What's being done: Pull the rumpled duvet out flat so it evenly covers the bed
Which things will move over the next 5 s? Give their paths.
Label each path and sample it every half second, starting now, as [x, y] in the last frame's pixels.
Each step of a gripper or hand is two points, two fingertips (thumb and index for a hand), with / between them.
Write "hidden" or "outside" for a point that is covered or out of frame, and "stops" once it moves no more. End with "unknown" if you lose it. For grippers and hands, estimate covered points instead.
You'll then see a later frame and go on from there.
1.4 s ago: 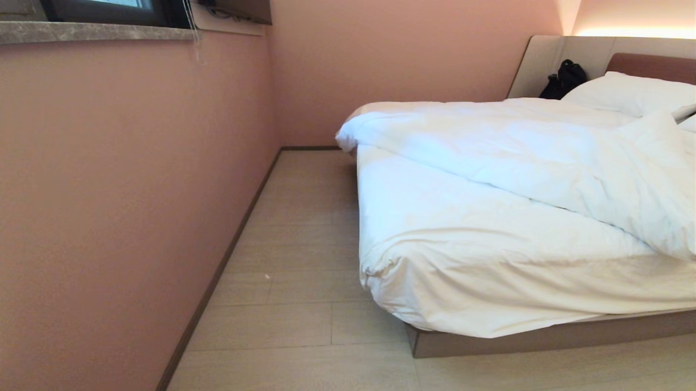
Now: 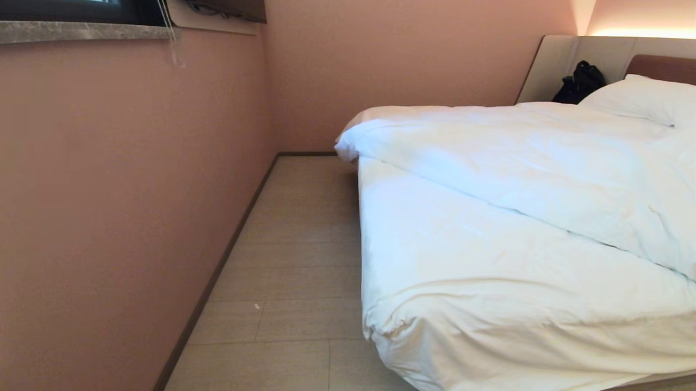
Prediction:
white duvet: [563, 175] [557, 176] [551, 178] [542, 180] [524, 183] [503, 186] [479, 188] [453, 189] [431, 190] stops

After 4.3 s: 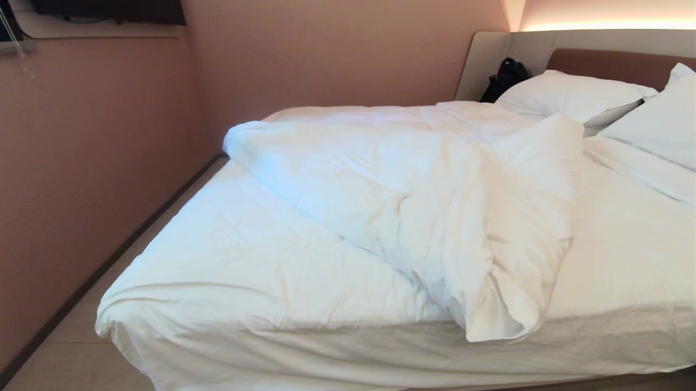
black robot gripper: outside outside outside outside outside outside outside [669, 231]/[671, 240] [624, 219]/[626, 227] [541, 195]/[543, 202] [480, 185]/[482, 190]

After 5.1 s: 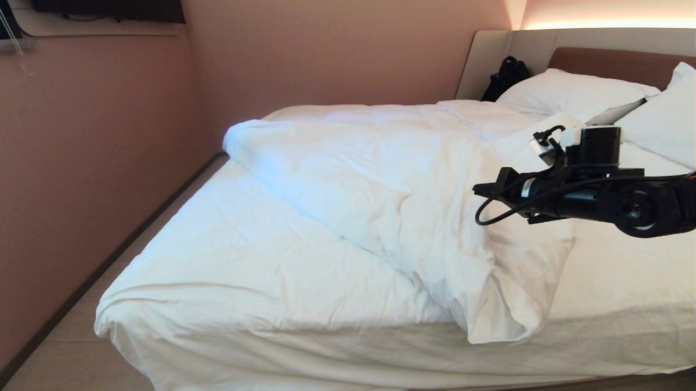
white duvet: [428, 190] [428, 190] [428, 190] [428, 190] [428, 190] [428, 190] [428, 190] [428, 190] [428, 193] [427, 200] [425, 207]
black robot gripper: [473, 188]/[474, 192] [474, 193]/[479, 200] [479, 187]/[497, 203] [467, 194]/[492, 214] [449, 198]/[476, 219] [437, 195]/[464, 217] [440, 198]/[458, 212] [446, 198]/[451, 203] [442, 190]/[446, 194] [417, 212]/[420, 217] [392, 240]/[395, 244]

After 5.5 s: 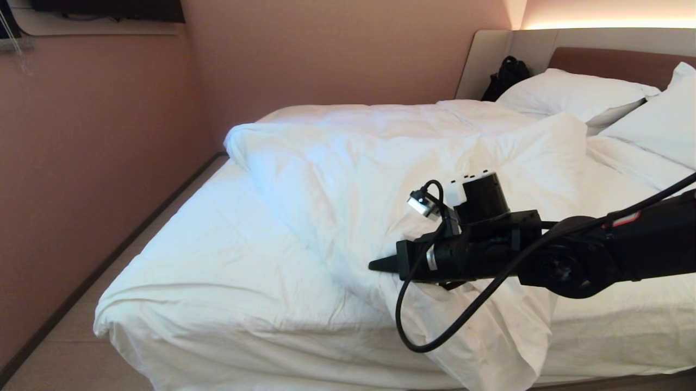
black robot gripper: [369, 265]/[371, 269] [356, 290]/[359, 294] [348, 302]/[351, 306] [346, 276]/[350, 280] [370, 238]/[377, 242] [405, 250]/[414, 249] [447, 250]/[456, 249] [466, 240]/[472, 245] [452, 201]/[456, 206] [447, 173]/[450, 179] [448, 164]/[452, 171]
person's hand: outside outside [11, 211]/[5, 219] [149, 147]/[142, 156] [245, 104]/[240, 110] [263, 100]/[257, 104] [357, 68]/[352, 74] [421, 81]/[418, 86] outside outside outside

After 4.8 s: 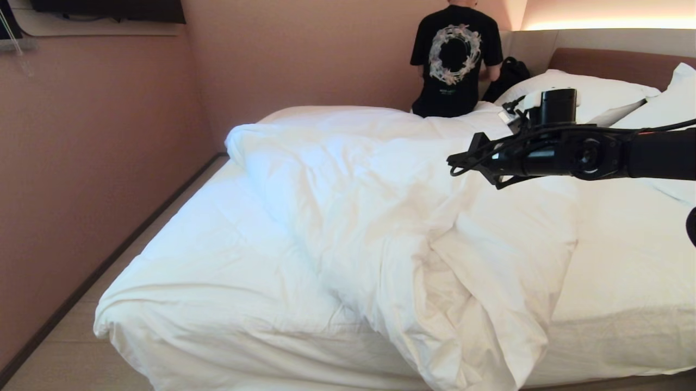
black robot gripper: [447, 160]/[449, 165] [449, 171]/[456, 181] [451, 182]/[463, 197] [448, 188]/[466, 208] [438, 194]/[460, 215] [421, 201]/[446, 220] [411, 196]/[435, 217] [412, 193]/[434, 214] [416, 197]/[430, 210] [416, 199]/[422, 203] [399, 192]/[404, 198]
person's hand: outside outside outside outside outside [422, 52]/[419, 58] [413, 61]/[409, 66] [403, 79]/[398, 83] [400, 95]/[395, 98] [402, 102]/[399, 106] [406, 95]/[405, 100]

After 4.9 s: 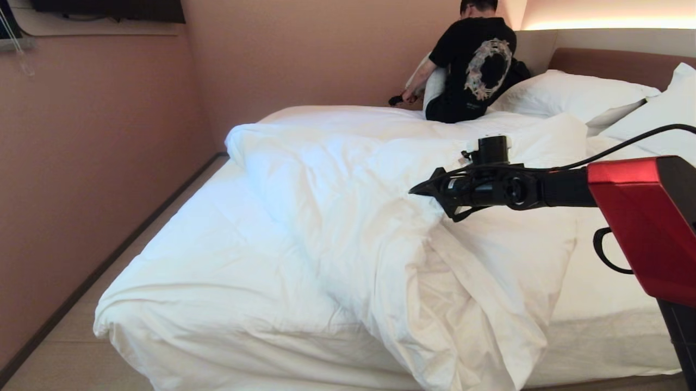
white duvet: [420, 219] [416, 223] [410, 227] [404, 230] [398, 233] [394, 235] stops
black robot gripper: [409, 191]/[414, 197] [376, 195]/[382, 201] [356, 198]/[361, 204] [321, 210]/[325, 214] [280, 242]/[283, 246] [259, 269]/[263, 272] [250, 285]/[257, 287] [248, 295]/[264, 295] [280, 315]/[295, 313] [344, 261]/[359, 260] [383, 228]/[397, 228]

